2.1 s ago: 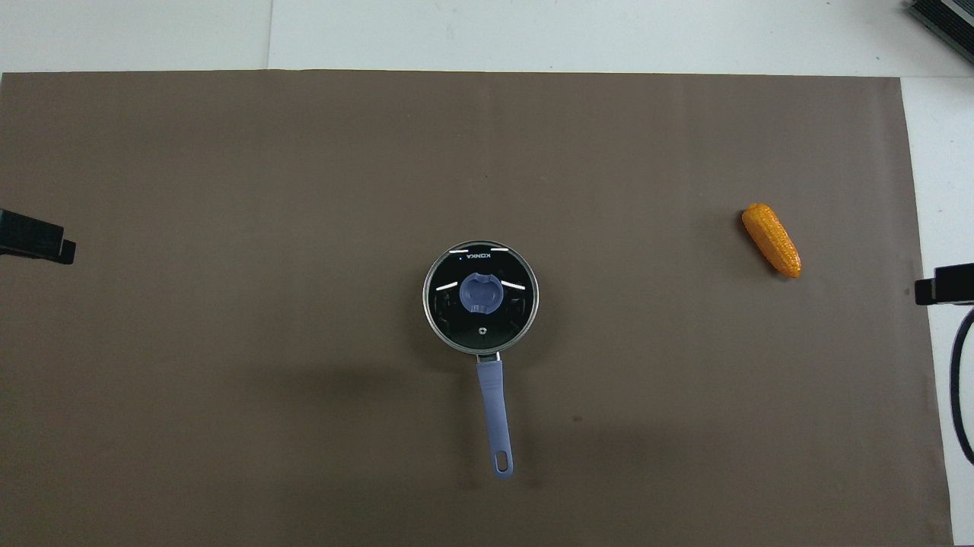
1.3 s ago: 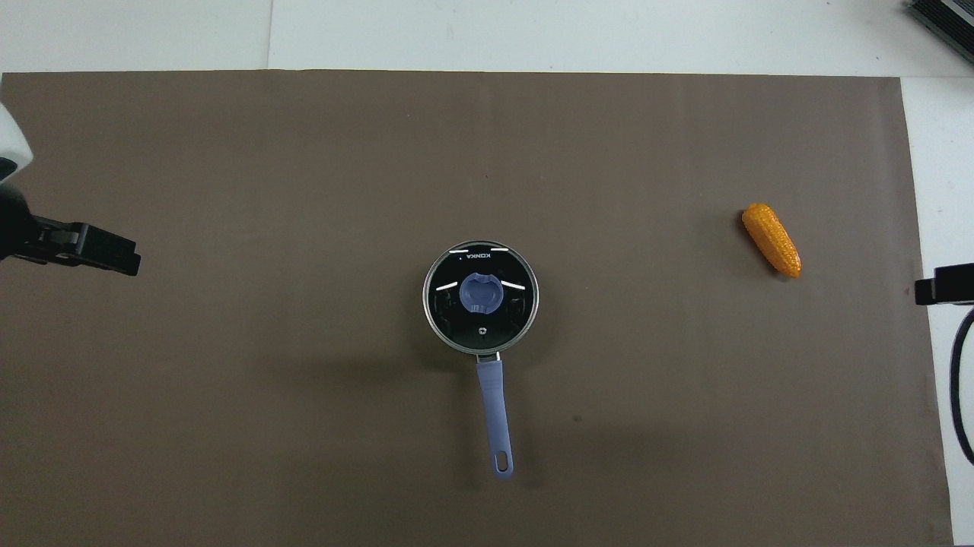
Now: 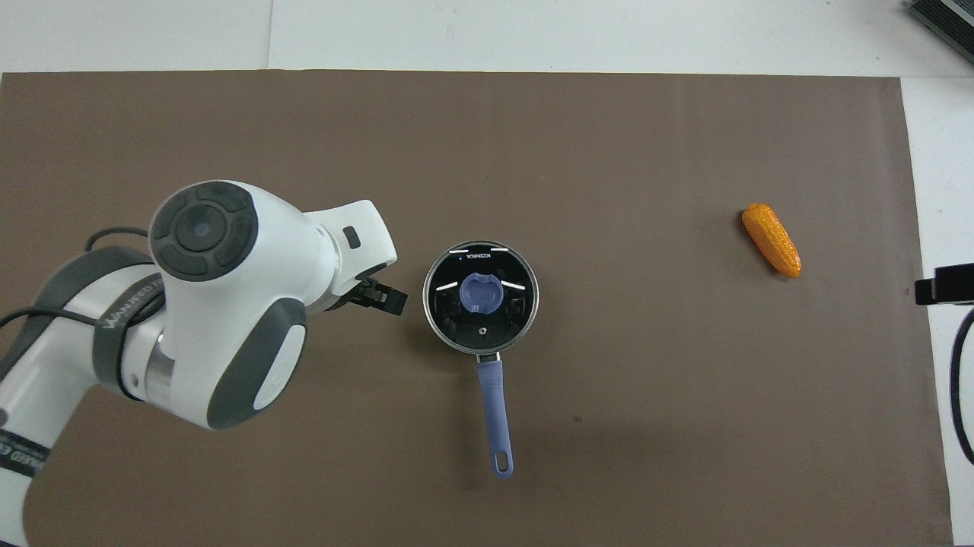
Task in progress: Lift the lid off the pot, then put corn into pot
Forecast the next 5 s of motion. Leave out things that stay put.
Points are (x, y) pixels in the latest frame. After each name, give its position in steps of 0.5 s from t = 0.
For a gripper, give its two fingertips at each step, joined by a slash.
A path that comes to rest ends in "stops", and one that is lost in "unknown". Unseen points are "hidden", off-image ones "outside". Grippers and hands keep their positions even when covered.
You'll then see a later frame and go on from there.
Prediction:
glass lid with blue knob: (481, 296) (481, 296) (481, 296) (481, 296) (481, 296) (481, 296) (464, 276) (351, 267) (259, 267) (224, 278) (225, 292)
yellow corn cob: (772, 240) (772, 240) (772, 240) (772, 240) (772, 240) (772, 240) (772, 240) (771, 239) (767, 230) (724, 223) (637, 229)
robot's left gripper: (389, 297)/(328, 275) (480, 317)/(420, 302) (512, 303)/(451, 294) (506, 302)/(447, 296) (499, 299)/(458, 296) (501, 296)/(460, 292) (479, 277)/(435, 274) (361, 266)/(317, 260) (263, 269)/(222, 259) (224, 284)/(186, 273) (239, 295)/(187, 281)
robot's right gripper: outside/(926, 293) outside/(926, 293) outside/(920, 293) (865, 227)/(798, 244) (814, 206)/(765, 235) (786, 220)/(745, 248) (792, 229)/(751, 256) (784, 227)/(754, 250) (773, 223)/(758, 235) (754, 208)/(735, 221) (647, 232)/(623, 240)

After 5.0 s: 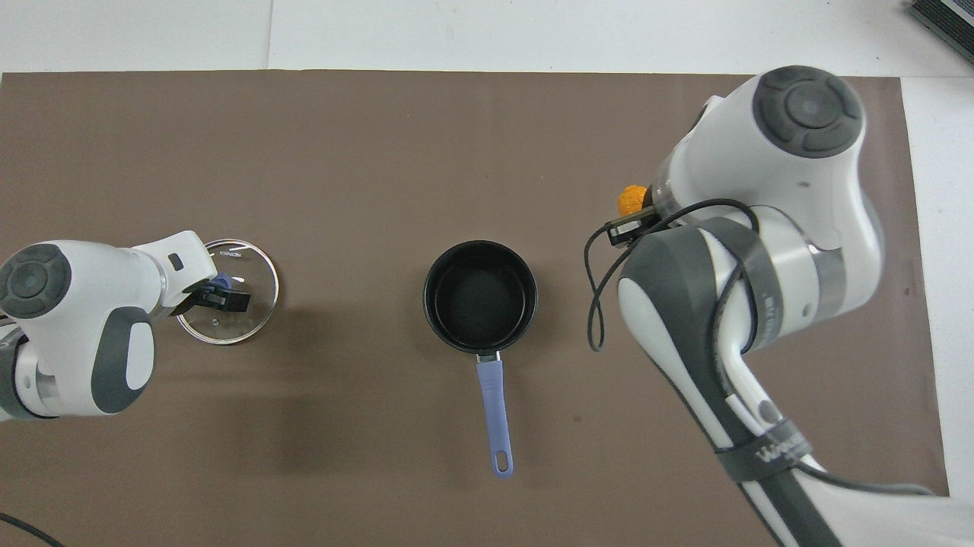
yellow corn cob: (644, 228) (521, 255) hidden hidden hidden hidden hidden hidden (481, 296) stops
robot's left gripper: (238, 295)/(188, 282) (233, 273)/(177, 260) (199, 248)/(133, 233) (145, 238)/(68, 231) (116, 254)/(31, 255) stops
robot's right gripper: (655, 229)/(631, 237) (546, 265)/(522, 270) (489, 286)/(466, 290) (492, 282)/(470, 286) (494, 288)/(473, 292) (489, 293)/(468, 296) (501, 292)/(457, 298) (534, 258)/(475, 262) (660, 226)/(591, 225) (804, 244)/(725, 239) (929, 263)/(844, 254)

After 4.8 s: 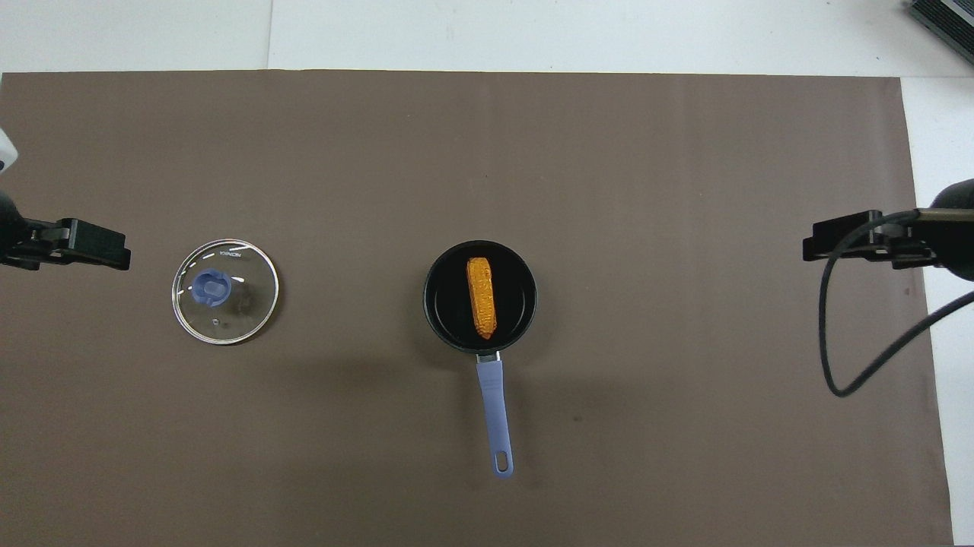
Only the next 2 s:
robot's right gripper: (891, 257)/(807, 250) outside/(906, 254) outside/(909, 261) outside/(907, 266) outside/(912, 273)

